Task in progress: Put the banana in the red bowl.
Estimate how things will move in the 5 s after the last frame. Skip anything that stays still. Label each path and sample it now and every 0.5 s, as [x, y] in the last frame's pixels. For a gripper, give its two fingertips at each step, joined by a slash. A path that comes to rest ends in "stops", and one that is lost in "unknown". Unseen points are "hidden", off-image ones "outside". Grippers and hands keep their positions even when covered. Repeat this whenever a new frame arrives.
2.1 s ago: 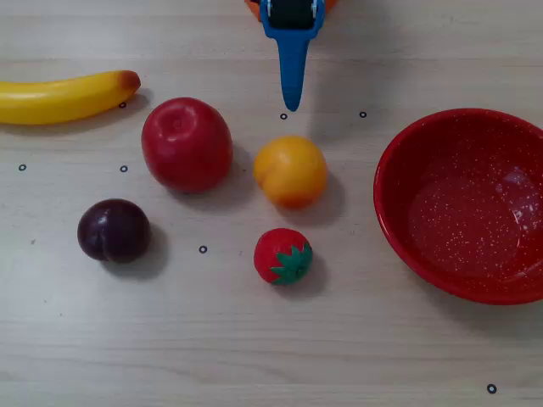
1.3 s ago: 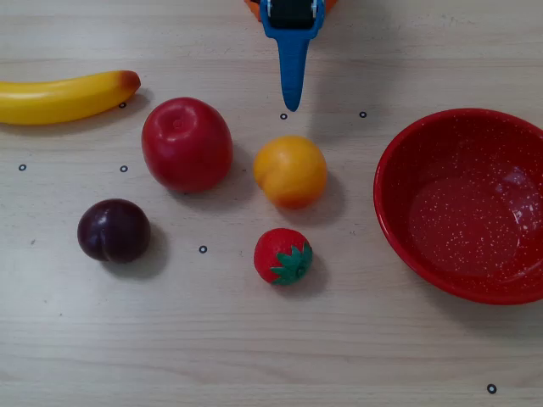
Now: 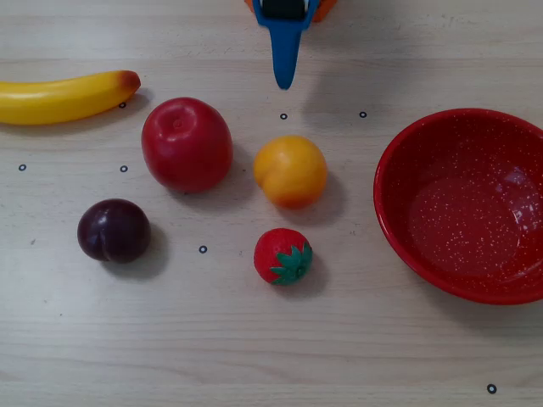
blue robot gripper: [284, 85]/[284, 87] [254, 18]/[251, 19] [184, 20]/[179, 23] [114, 23]/[107, 28] [56, 27]/[46, 38] [43, 39]/[27, 70] [30, 52]/[9, 102] [32, 56]/[1, 120] [44, 65]/[5, 133] [52, 81]/[13, 153] [47, 85]/[8, 157]

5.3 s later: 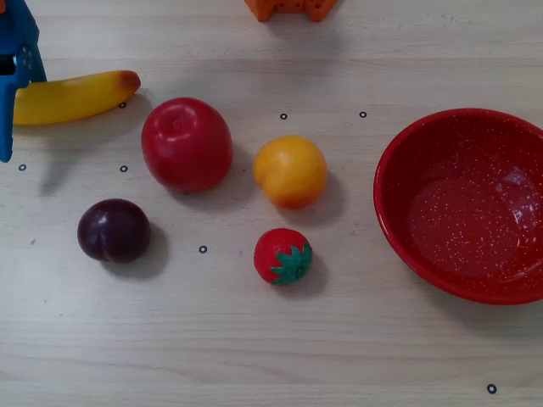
yellow banana: [46, 99] [46, 99] [46, 99] [46, 98] [47, 96] [63, 80] [91, 53] [118, 26] [234, 51] [372, 90] [426, 137]
blue robot gripper: [44, 87]/[5, 160] [44, 87]/[19, 156] [48, 86]/[33, 154] [48, 86]/[38, 145] [49, 86]/[44, 137] [70, 72]/[66, 119] [103, 49]/[99, 96] [137, 26]/[132, 73] [252, 43]/[271, 92] [387, 70]/[438, 120] [437, 111]/[494, 156]

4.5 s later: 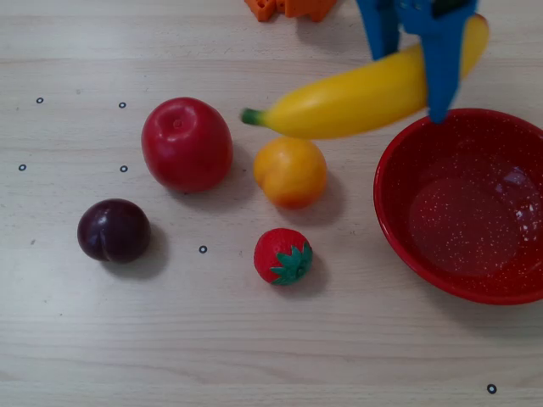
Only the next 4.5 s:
yellow banana: [372, 90] [426, 137] [465, 169] [483, 179] [490, 183] stops
blue robot gripper: [387, 70]/[438, 120] [437, 111]/[494, 156] [465, 139]/[531, 182] [461, 146]/[540, 194] [427, 133]/[481, 167] [372, 109]/[377, 113] [338, 92]/[341, 95] [305, 75]/[305, 77] [305, 94]/[305, 97] [307, 107]/[308, 111]

